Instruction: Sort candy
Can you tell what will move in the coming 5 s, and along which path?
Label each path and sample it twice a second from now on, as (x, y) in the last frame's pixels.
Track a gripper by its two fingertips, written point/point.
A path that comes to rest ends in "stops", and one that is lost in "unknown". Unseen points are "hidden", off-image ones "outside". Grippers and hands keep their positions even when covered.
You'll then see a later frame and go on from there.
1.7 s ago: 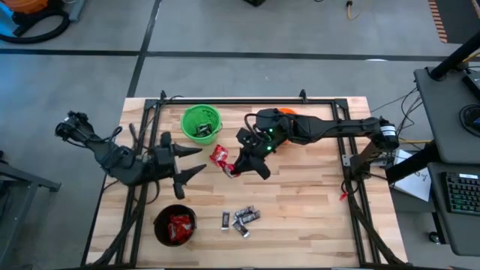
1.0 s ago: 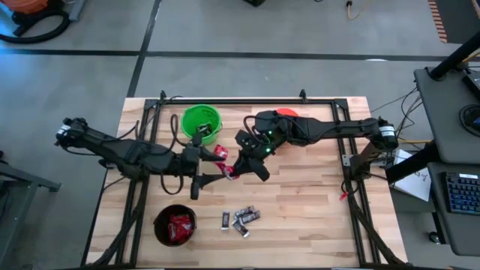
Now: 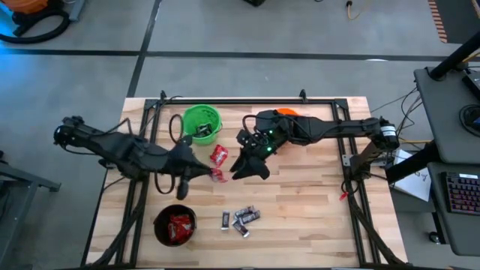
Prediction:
red candy packet: (217, 175) hidden hidden hidden hidden (178, 223) stops
robot's left gripper: (214, 171)/(214, 171) (176, 204)/(176, 204) (174, 221)/(174, 221) (174, 224)/(174, 225) (173, 221)/(171, 229) (181, 177)/(182, 183) (179, 160)/(180, 165) (182, 164)/(183, 169) (183, 166)/(184, 171) (182, 170)/(183, 175) (182, 163)/(183, 168)
robot's right gripper: (233, 178)/(231, 171) (235, 177)/(235, 169) (237, 178)/(238, 170) (241, 181)/(243, 173) (247, 188)/(248, 176) (248, 203)/(245, 191) (250, 213)/(247, 203) (248, 214)/(246, 203) (245, 206)/(245, 205) (241, 180)/(241, 180) (216, 127)/(216, 127)

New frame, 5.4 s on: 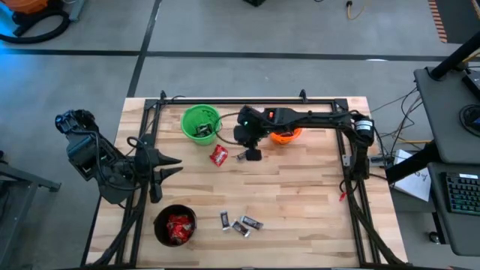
brown and silver candy bar: (245, 154) (245, 155) (245, 155) (241, 149) (217, 122) (204, 110) (204, 121) (204, 129) stops
robot's left gripper: (182, 162)/(183, 167) (182, 161)/(183, 165) (182, 157)/(183, 162) (182, 156)/(184, 160) (182, 153)/(184, 158) stops
robot's right gripper: (238, 144)/(238, 143) (245, 159)/(243, 150) (247, 158)/(247, 153) (246, 155)/(246, 154) (210, 122)/(210, 121) (204, 112)/(204, 111) (208, 115)/(209, 113) (210, 121)/(215, 114) (222, 136)/(226, 127) (229, 165)/(232, 156) (229, 160)/(233, 148)

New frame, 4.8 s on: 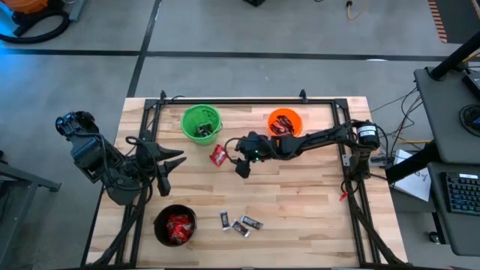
red candy packet: (218, 155) (218, 155) (218, 155) (219, 156) (217, 157) (221, 163) (224, 169) (227, 173) (225, 173) hidden hidden
robot's left gripper: (184, 153)/(186, 157) (184, 153)/(186, 157) (185, 153)/(187, 158) (185, 153)/(187, 157) (185, 152)/(187, 156) (193, 154)/(198, 164) (212, 155)/(216, 166) (230, 171)/(231, 178) (227, 173)/(227, 174) (183, 198)/(183, 199) (174, 214)/(174, 215)
robot's right gripper: (230, 160)/(234, 151) (219, 161)/(224, 149) (215, 162)/(220, 152) (220, 161)/(222, 156) (216, 160)/(217, 158) (224, 159)/(224, 158) (229, 167)/(228, 166) (231, 172)/(230, 171) (230, 171)/(228, 168) (236, 175)/(236, 169) (237, 175)/(237, 168)

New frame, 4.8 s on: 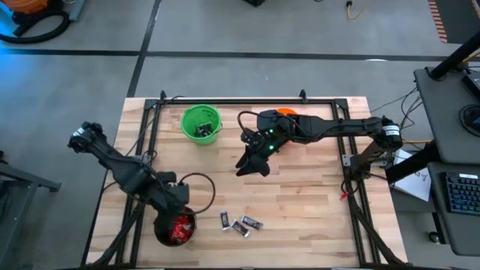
brown and silver candy bar: (252, 223) (252, 223) (252, 223) (252, 223) hidden hidden hidden hidden (249, 210) (236, 183) (221, 150)
robot's left gripper: (176, 209)/(176, 209) (175, 214)/(175, 217) (177, 207)/(176, 214) (193, 170)/(193, 176) (189, 154)/(189, 160) (194, 161)/(195, 166) (195, 162)/(195, 167) (195, 161)/(195, 167) (195, 161)/(195, 167) (195, 158)/(196, 163) (193, 150)/(195, 155)
robot's right gripper: (237, 175)/(236, 168) (240, 177)/(240, 170) (253, 186)/(257, 177) (253, 213)/(256, 202) (257, 228)/(257, 217) (255, 228)/(256, 217) (253, 229)/(255, 219) (253, 224)/(254, 214) (252, 214)/(253, 211) (242, 187)/(243, 186) (225, 158)/(226, 157)

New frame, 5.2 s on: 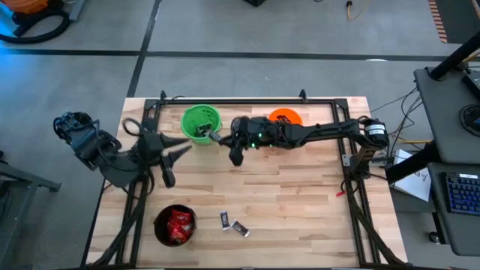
brown and silver candy bar: (215, 137) (214, 113) (213, 111) (211, 114) (207, 128) stops
robot's left gripper: (191, 142)/(193, 147) (181, 124)/(184, 129) (177, 117)/(180, 121) (177, 117)/(181, 122) (178, 117)/(181, 122) (188, 129)/(191, 133) (217, 159)/(219, 163) (225, 181)/(227, 184) (220, 193)/(223, 195) (221, 199)/(224, 201) (221, 209)/(224, 211)
robot's right gripper: (220, 143)/(220, 142) (217, 115)/(218, 114) (215, 114)/(216, 113) (215, 118)/(215, 117) (213, 120)/(216, 115) (226, 119)/(230, 113) (237, 128)/(239, 123) (236, 138)/(237, 133) (238, 144)/(239, 139) (243, 161)/(243, 156) (253, 180)/(253, 175)

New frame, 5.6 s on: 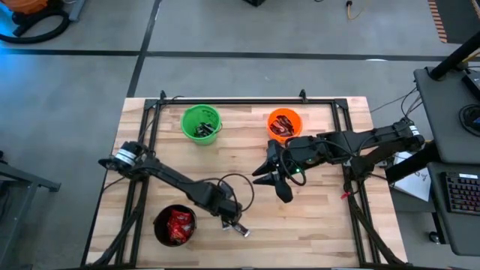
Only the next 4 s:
robot's left gripper: (219, 209)/(227, 215) (220, 208)/(228, 212) (218, 211)/(227, 215) (219, 212)/(227, 216) (219, 212)/(226, 215) (221, 206)/(223, 207) (223, 203)/(223, 203) (227, 209)/(227, 210) (218, 207)/(228, 210)
robot's right gripper: (254, 182)/(253, 176) (254, 182)/(253, 176) (254, 182)/(253, 176) (254, 182)/(253, 176) (253, 181)/(253, 175) (253, 181)/(253, 175) (254, 181)/(253, 175) (265, 176)/(265, 170) (264, 177)/(263, 170)

